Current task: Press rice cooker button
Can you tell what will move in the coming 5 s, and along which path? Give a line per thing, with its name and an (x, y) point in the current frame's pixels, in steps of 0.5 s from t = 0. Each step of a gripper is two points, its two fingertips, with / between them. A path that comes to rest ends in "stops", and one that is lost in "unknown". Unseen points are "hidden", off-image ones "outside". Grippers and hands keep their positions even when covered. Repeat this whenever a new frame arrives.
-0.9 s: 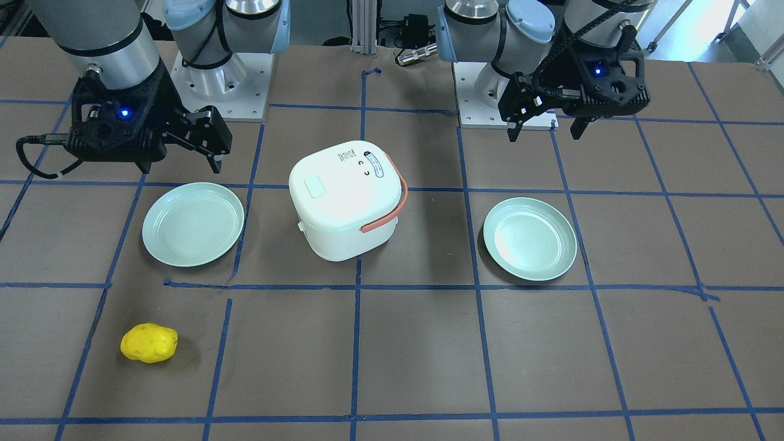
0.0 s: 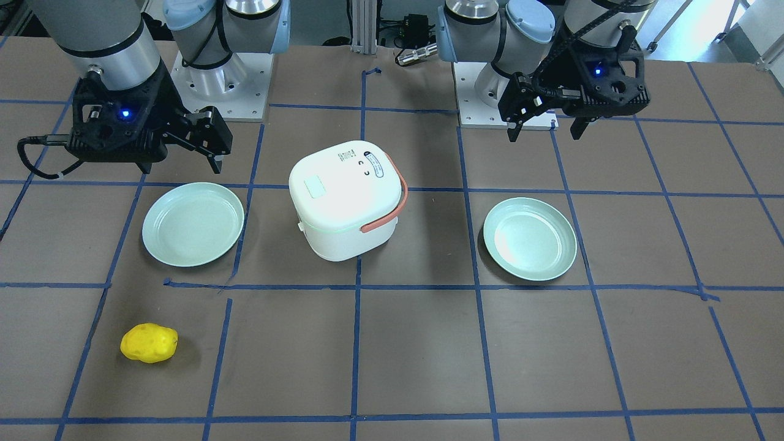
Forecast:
robot's right gripper: (216, 168)/(151, 168) (216, 168)/(151, 168) (217, 167)/(152, 166) (229, 166)/(165, 166) (260, 164)/(200, 165) (289, 165)/(260, 164) (303, 169)/(290, 168) (310, 177)/(307, 177) (317, 183)/(315, 183) stops

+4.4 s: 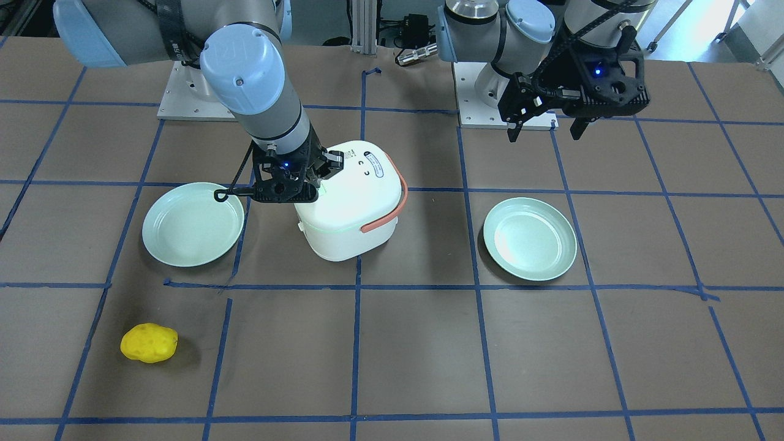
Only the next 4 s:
white rice cooker: (348, 200) (348, 196) (349, 192) (349, 188) (352, 186) stops
robot's right gripper: (317, 183)/(315, 183) (317, 184)/(315, 184) (317, 180)/(314, 180) (320, 174)/(291, 170) (282, 185)/(222, 176) (226, 181)/(161, 176) (204, 172)/(138, 166) stops

